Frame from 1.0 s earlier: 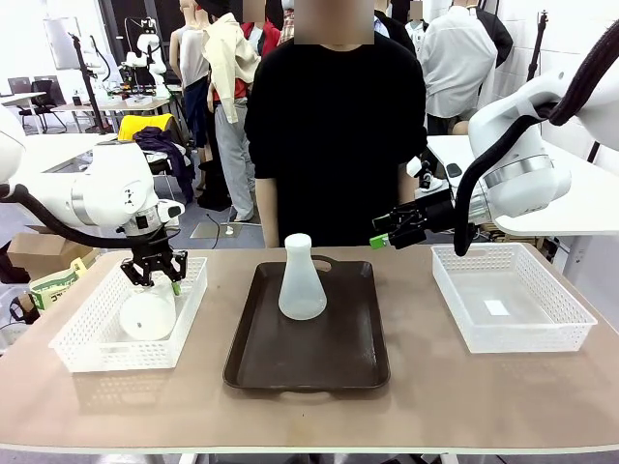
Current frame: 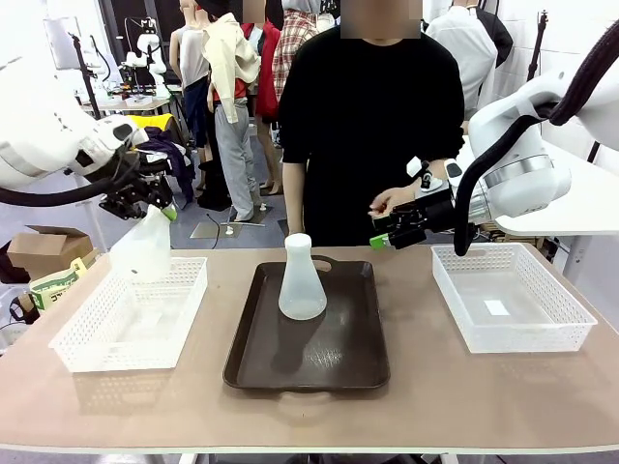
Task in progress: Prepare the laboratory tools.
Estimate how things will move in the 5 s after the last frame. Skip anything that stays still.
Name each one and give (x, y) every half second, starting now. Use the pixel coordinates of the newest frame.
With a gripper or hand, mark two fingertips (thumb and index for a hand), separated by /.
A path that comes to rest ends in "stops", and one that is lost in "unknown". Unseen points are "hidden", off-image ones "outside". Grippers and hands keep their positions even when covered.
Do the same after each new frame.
translucent conical flask with white cap: (144, 245) (141, 234) (136, 236) (137, 237) (188, 208) (234, 217) (253, 237) (269, 271) (296, 302) (315, 312) (318, 315)
human hand: (371, 206)/(369, 215) (340, 219)/(345, 248) (338, 212)/(343, 252) (341, 212)/(344, 254) (339, 216)/(345, 255) (340, 219)/(348, 255) (338, 220)/(345, 257) (336, 218)/(343, 256) (336, 219)/(344, 256) (338, 219)/(345, 255) (347, 211)/(353, 230)
robot's left gripper: (173, 221)/(154, 227) (175, 202)/(159, 207) (168, 205)/(152, 211) (170, 206)/(153, 211) (212, 172)/(200, 178) (250, 164)/(243, 163) (277, 200)/(274, 197) (280, 209)/(278, 205) (328, 289)/(331, 274) (339, 281)/(338, 265) (342, 291)/(340, 276)

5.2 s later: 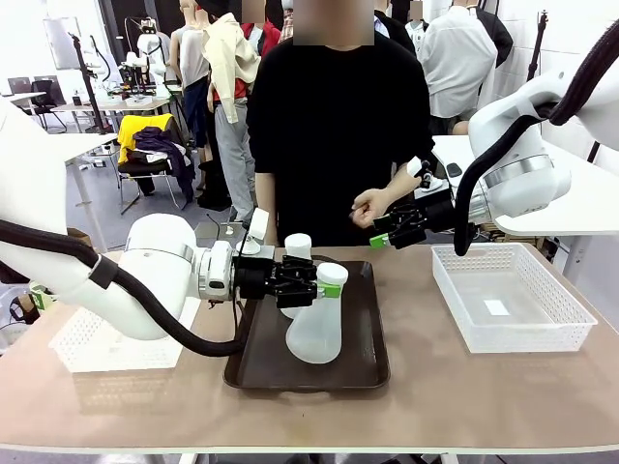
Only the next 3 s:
robot's left gripper: (340, 292)/(339, 277) (336, 303)/(335, 278) (323, 307)/(321, 280) (317, 310)/(315, 285) stops

